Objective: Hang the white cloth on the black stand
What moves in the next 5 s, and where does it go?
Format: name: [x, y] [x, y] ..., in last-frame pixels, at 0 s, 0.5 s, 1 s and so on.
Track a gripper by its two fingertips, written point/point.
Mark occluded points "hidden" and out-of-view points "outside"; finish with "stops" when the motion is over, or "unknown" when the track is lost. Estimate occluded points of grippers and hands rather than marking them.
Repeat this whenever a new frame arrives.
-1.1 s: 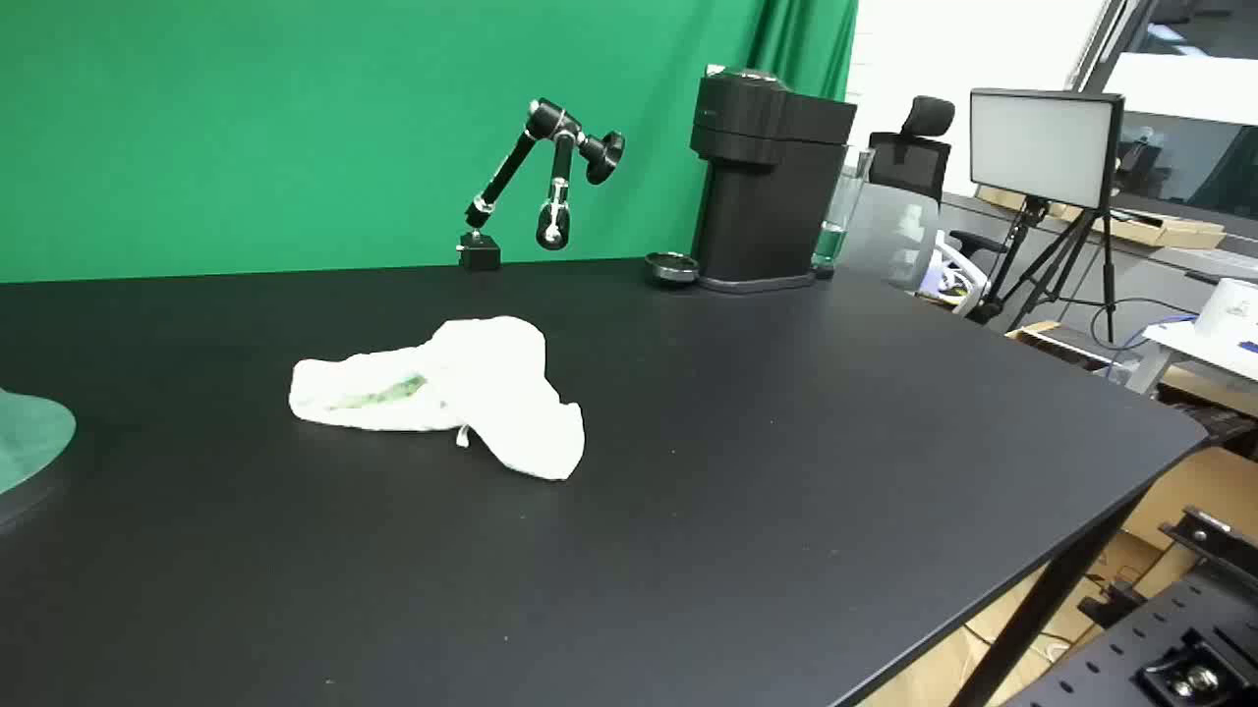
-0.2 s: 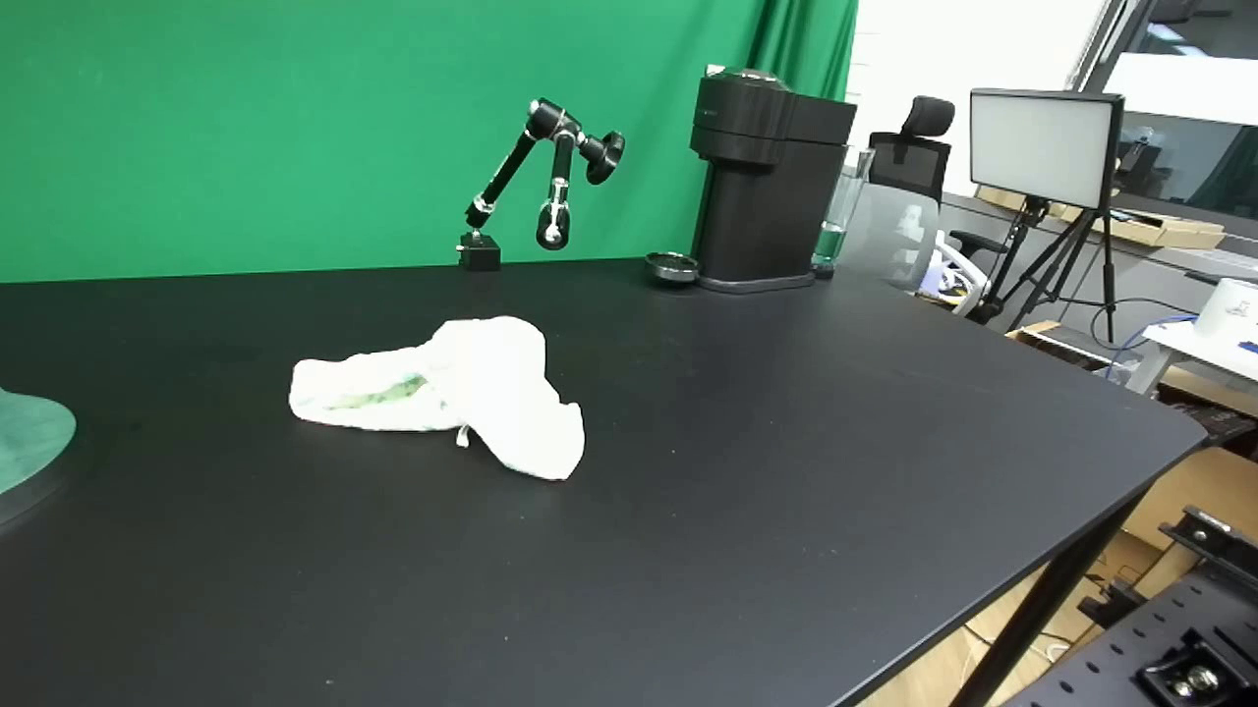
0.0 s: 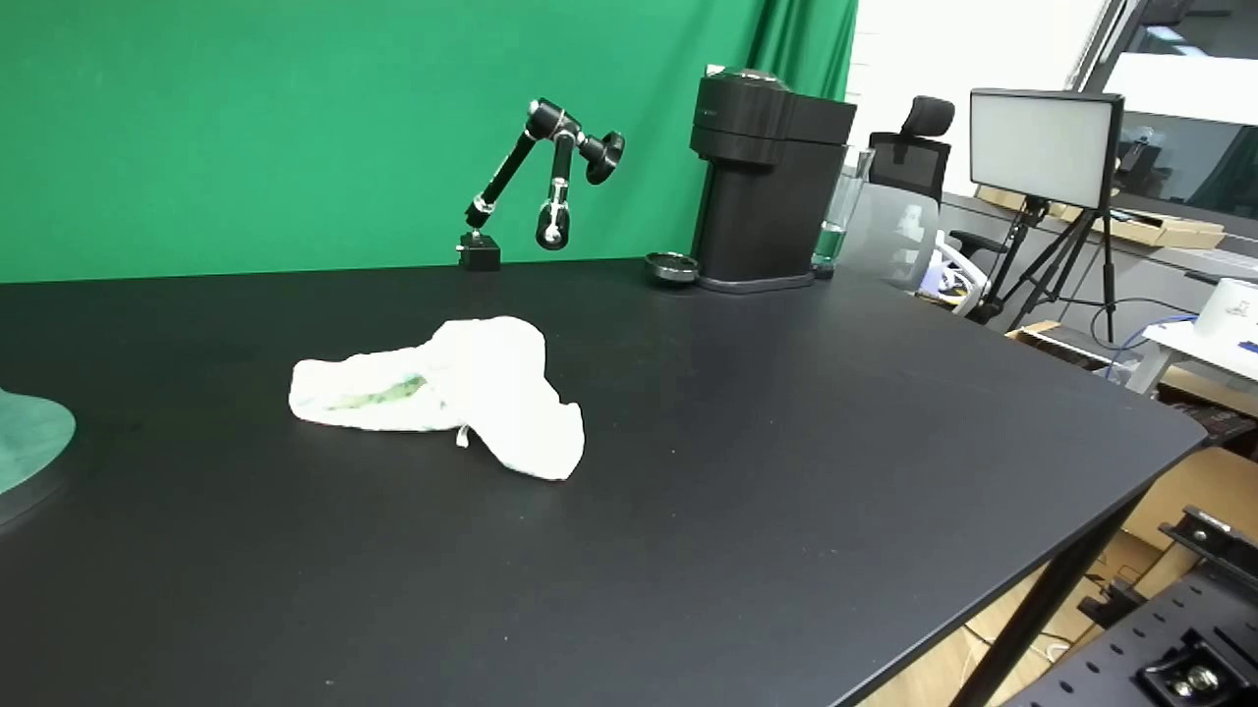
white cloth: [448, 393] [448, 393] [448, 393] [448, 393] [448, 393] [448, 393] [448, 393] [448, 393] [449, 392] [450, 391] [452, 368]
black robot gripper: outside [904, 96]/[974, 106] [749, 208]/[815, 188] [675, 261]/[746, 234] [601, 314]/[676, 281] [596, 317]/[663, 276] [540, 324]/[609, 276] [471, 364]/[542, 319] [463, 373]/[505, 346] [487, 354]/[499, 345] [480, 323]/[492, 315]

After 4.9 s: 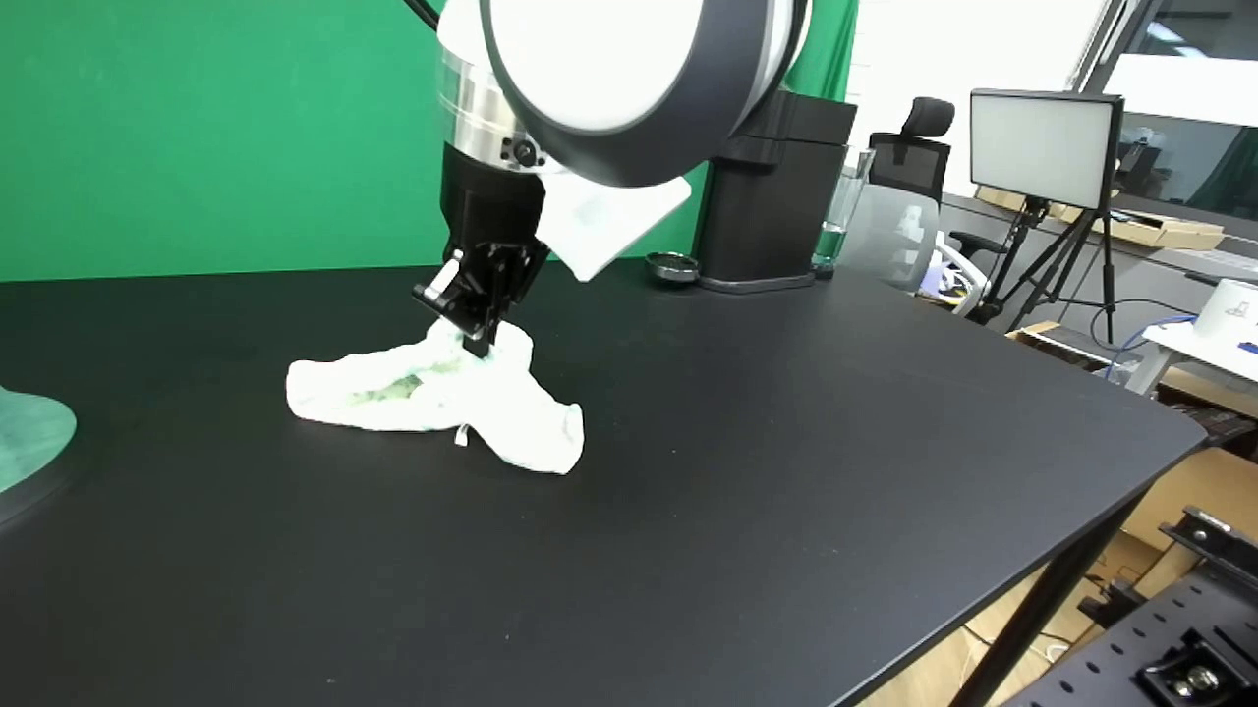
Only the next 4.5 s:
white cloth: [446, 391] [469, 305] [491, 219] [536, 158] [557, 177] [570, 194] [575, 210] [570, 224] [553, 258] [544, 267]
black robot gripper: [474, 355]/[485, 348] [499, 235]/[510, 227] [523, 114]/[534, 106] [570, 38]/[580, 30] [628, 80]/[639, 73] [658, 114]/[670, 109] [658, 140]/[670, 136] [664, 155]/[678, 153] [671, 187]/[701, 179] [651, 198]/[712, 181]

